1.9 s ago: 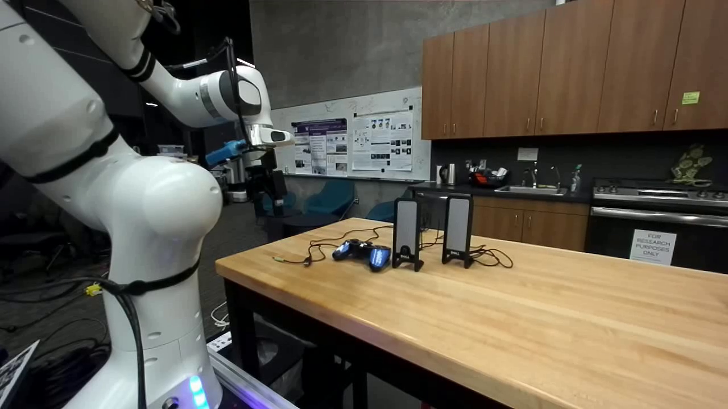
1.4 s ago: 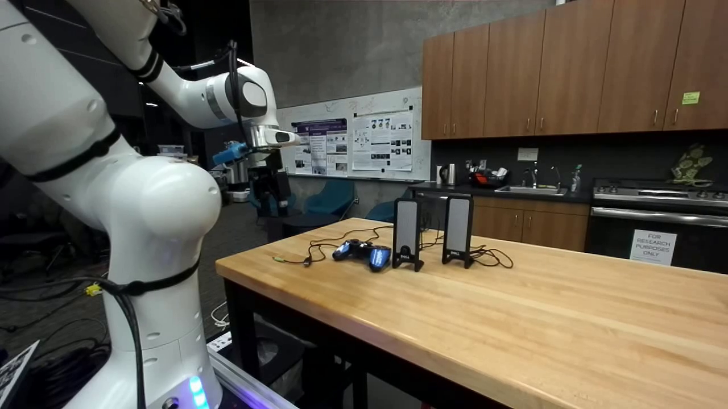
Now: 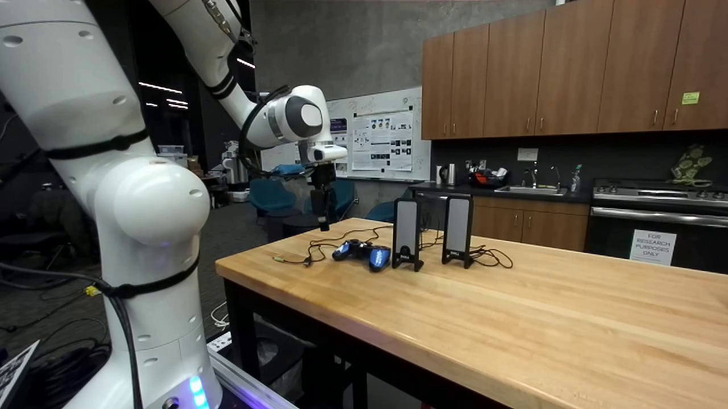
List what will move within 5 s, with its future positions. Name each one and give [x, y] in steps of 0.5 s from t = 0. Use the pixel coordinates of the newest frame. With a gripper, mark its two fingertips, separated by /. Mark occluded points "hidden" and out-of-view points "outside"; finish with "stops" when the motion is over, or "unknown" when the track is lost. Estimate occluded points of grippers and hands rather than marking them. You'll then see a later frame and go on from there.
blue and black game controller: [362, 253] [362, 253] [362, 253] [362, 253] [362, 253] [362, 253] [362, 253] [359, 252] [343, 247] [336, 241] [317, 238]
gripper: [326, 231]/[333, 224] [337, 234]/[349, 227] [344, 241]/[359, 233] [348, 245]/[367, 237] [349, 249]/[370, 241] [351, 253]/[373, 246] [356, 259]/[372, 254] [352, 257]/[367, 252] [339, 254]/[351, 248] [335, 249]/[339, 242] [317, 245]/[313, 240]

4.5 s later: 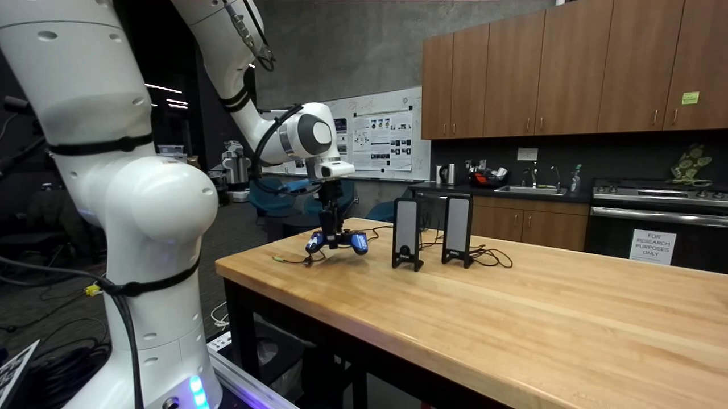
blue and black game controller: [337, 241] [319, 238] [298, 233] [274, 229] [263, 233] [266, 238] [270, 241] stops
gripper: [335, 249]/[340, 243] [319, 245]/[315, 241] [300, 239]/[289, 236] [281, 233]/[264, 230] [266, 239]/[249, 234] [271, 244]/[256, 238] [273, 247]/[261, 240] [279, 245]/[264, 235] [289, 240]/[274, 231] [285, 230]/[269, 223] [274, 226]/[264, 222]

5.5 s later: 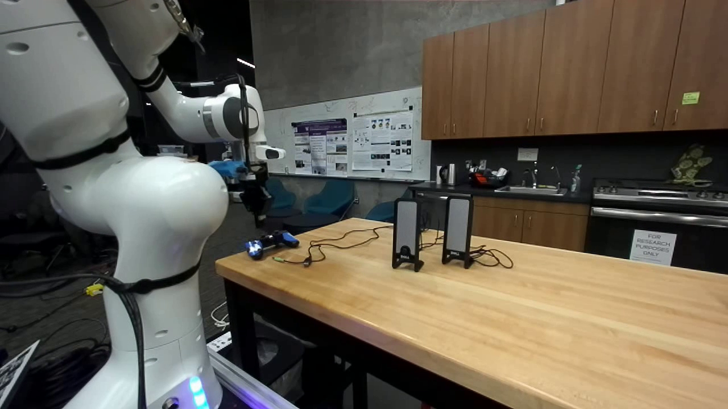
gripper: [261, 228]/[261, 228] [254, 229]/[254, 229] [246, 230]/[246, 230] [247, 234]/[247, 234] [249, 236]/[248, 236] stops

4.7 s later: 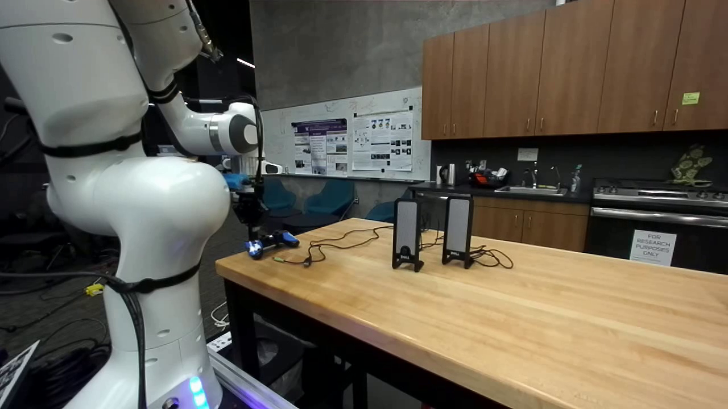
gripper: [254, 239]/[254, 239] [254, 236]/[254, 236] [258, 226]/[258, 226] [266, 219]/[266, 219] [277, 221]/[277, 221] [284, 227]/[284, 227] [287, 229]/[287, 229] [288, 228]/[288, 228] [291, 226]/[291, 226] [289, 228]/[289, 228] [286, 229]/[285, 229]

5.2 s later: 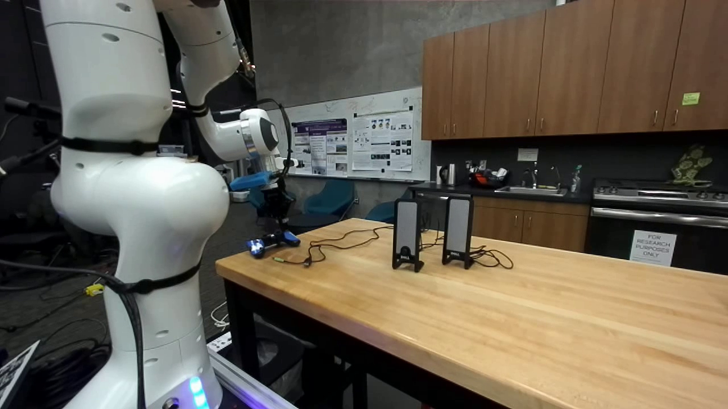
gripper: [286, 229]/[285, 229] [285, 229]/[285, 229] [283, 220]/[283, 220] [270, 224]/[270, 224] [262, 230]/[262, 230] [261, 233]/[260, 233] [261, 232]/[261, 232] [259, 227]/[259, 227] [249, 231]/[249, 231] stops

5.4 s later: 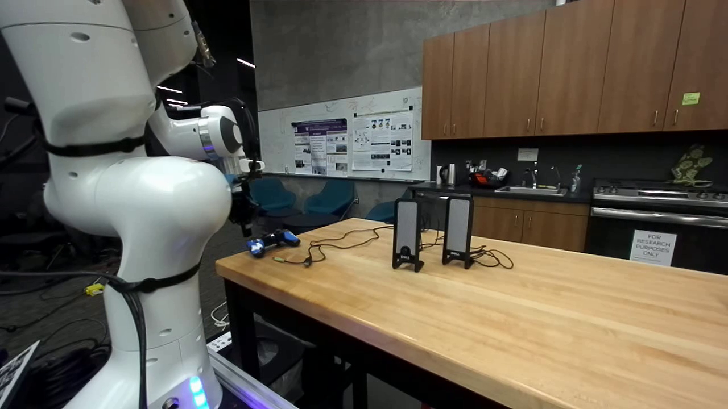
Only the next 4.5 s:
gripper: [249, 236]/[249, 236] [254, 235]/[254, 235] [254, 236]/[254, 236] [257, 235]/[257, 235] [260, 231]/[259, 231] [264, 225]/[263, 226] [271, 226]/[271, 226] [276, 228]/[276, 228] [281, 229]/[281, 229] [283, 229]/[282, 229]

